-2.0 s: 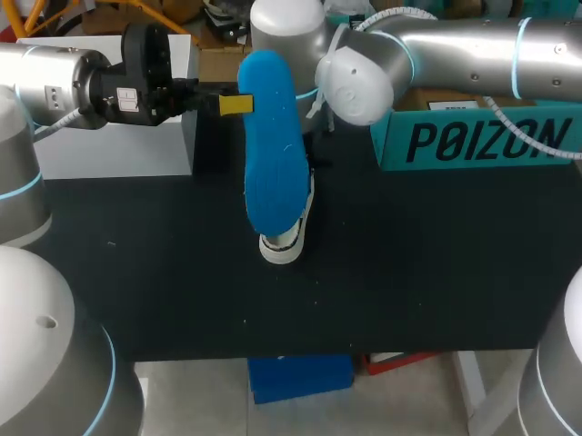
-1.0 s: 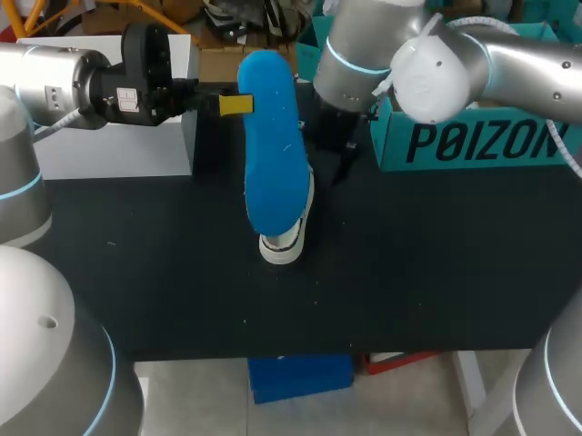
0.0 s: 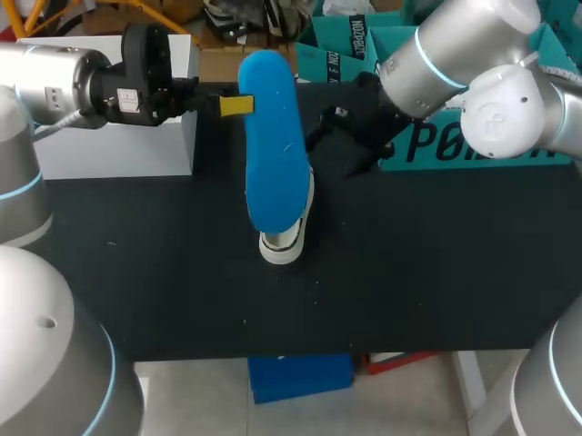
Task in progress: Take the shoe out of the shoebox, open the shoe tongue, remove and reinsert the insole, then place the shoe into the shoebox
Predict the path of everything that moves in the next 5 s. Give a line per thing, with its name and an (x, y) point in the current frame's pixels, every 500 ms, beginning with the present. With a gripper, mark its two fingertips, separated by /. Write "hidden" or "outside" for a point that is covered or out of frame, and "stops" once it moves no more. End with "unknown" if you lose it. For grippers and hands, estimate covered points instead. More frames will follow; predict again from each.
white and blue insole: (276, 144) (260, 152) (247, 160) (243, 167) (243, 170) (237, 193) (225, 232) (236, 227) (245, 211) stops
robot's left gripper: (253, 101)/(252, 102) (247, 125)/(246, 127) (225, 155)/(224, 158) (224, 172)/(224, 174) (224, 176)/(224, 179) (211, 225)/(211, 227) (205, 266)/(205, 268) (219, 263)/(219, 264) (229, 246)/(228, 247) stops
robot's right gripper: (301, 157)/(340, 174) (303, 146)/(339, 167) (316, 135)/(344, 164) (321, 129)/(340, 159) (325, 131)/(338, 162) (329, 134)/(343, 164) (321, 136)/(334, 166) (318, 146)/(330, 175) (311, 162)/(320, 190) (293, 168)/(303, 194) (292, 169)/(302, 195)

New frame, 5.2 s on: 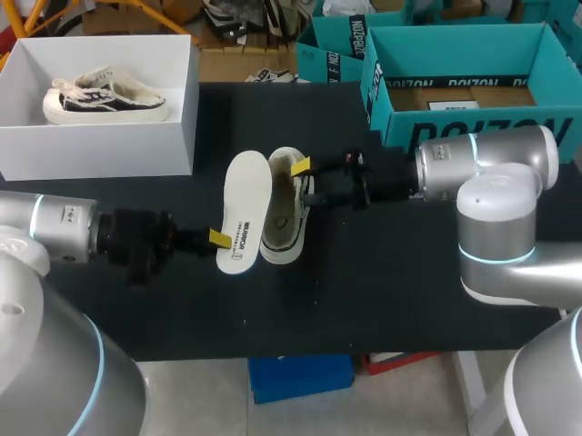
robot's left gripper: (230, 244)/(229, 245) (230, 244)/(229, 245) (229, 244)/(229, 245) (230, 244)/(229, 245) (230, 244)/(229, 245) (219, 229)/(210, 246) (219, 203)/(190, 225) (256, 188)/(211, 198) (272, 189)/(218, 190) (275, 189)/(219, 187) (275, 170)/(222, 167)
robot's right gripper: (290, 174)/(300, 200) (267, 185)/(274, 208) (245, 194)/(250, 208) (243, 186)/(247, 198) (244, 191)/(245, 193) stops

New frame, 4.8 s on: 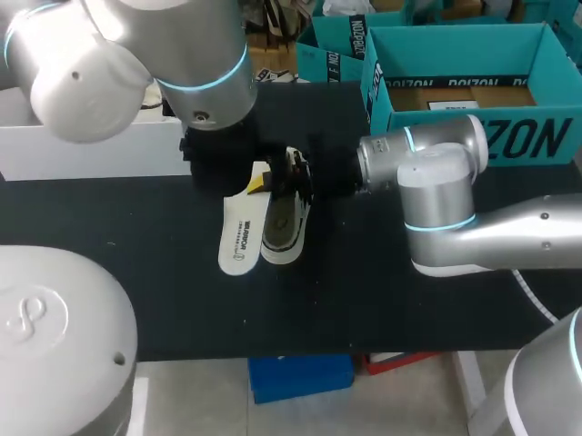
robot's left gripper: (276, 185)/(222, 183) (276, 146)/(224, 144) (276, 127)/(225, 127) (276, 120)/(227, 122) (279, 121)/(231, 123) (273, 143)/(221, 145) (264, 180)/(211, 181) (259, 189)/(206, 194) (236, 182)/(193, 197) (224, 181)/(200, 205) (215, 184)/(204, 210)

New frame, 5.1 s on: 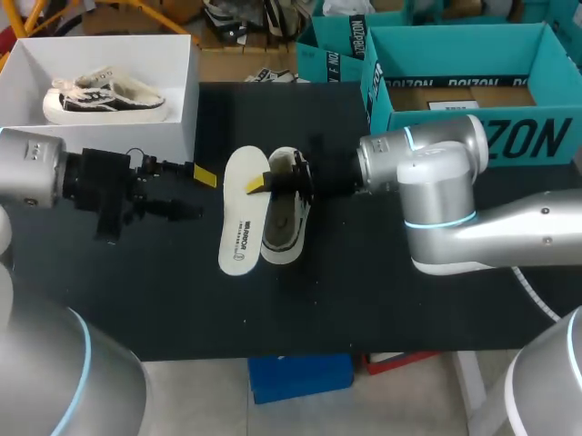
white and blue insole: (244, 209) (244, 209) (244, 209) (244, 209) (244, 209) (242, 212) (234, 225) (225, 238) (214, 254) (195, 282) (198, 292)
robot's left gripper: (215, 184)/(204, 210) (220, 182)/(213, 208) (207, 182)/(206, 208) (212, 187)/(213, 212) (232, 183)/(234, 202) (239, 188)/(241, 199) (242, 190)/(243, 192) (232, 194)/(232, 196) (218, 233)/(217, 235) (206, 259)/(205, 261) (212, 270)/(211, 272)
robot's right gripper: (244, 191)/(245, 192) (244, 191)/(245, 192) (244, 191)/(245, 192) (244, 191)/(245, 192) (244, 191)/(245, 192) (244, 191)/(245, 192) (245, 190)/(246, 192) (253, 184)/(266, 207) (269, 195)/(292, 225) (288, 213)/(315, 243) (304, 220)/(334, 252)

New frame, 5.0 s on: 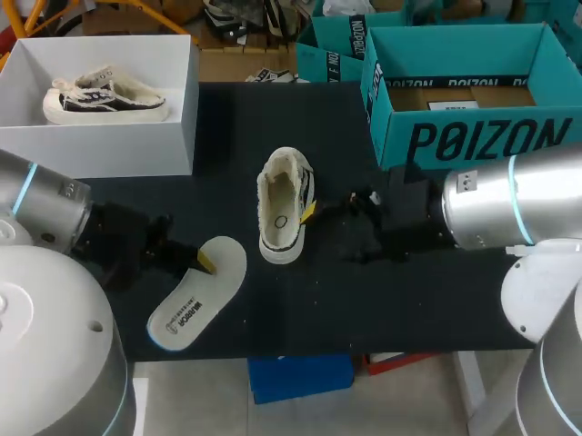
white and blue insole: (198, 292) (213, 281) (234, 262) (251, 245) (264, 232) (270, 225) (267, 225) (268, 225) (270, 221) (274, 213) (278, 207)
robot's left gripper: (212, 270)/(211, 272) (224, 259)/(223, 261) (246, 242)/(244, 244) (261, 230)/(259, 232) (272, 217)/(271, 218) (278, 205)/(276, 207) (287, 203)/(271, 219) (269, 221)/(258, 231) (265, 228)/(263, 230) (271, 219)/(269, 220) (276, 210)/(274, 212)
robot's right gripper: (304, 220)/(334, 252) (317, 219)/(349, 251) stops

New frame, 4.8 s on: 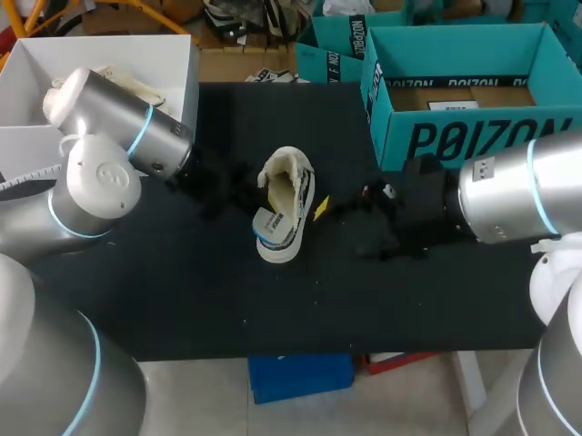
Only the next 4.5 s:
robot's left gripper: (276, 211)/(274, 213) (280, 209)/(276, 213) (279, 209)/(266, 220) (272, 225)/(270, 227) (274, 219)/(272, 221) (281, 217)/(279, 219) (278, 202)/(264, 211) (262, 218)/(262, 218) (273, 227)/(273, 227) (277, 238)/(277, 238)

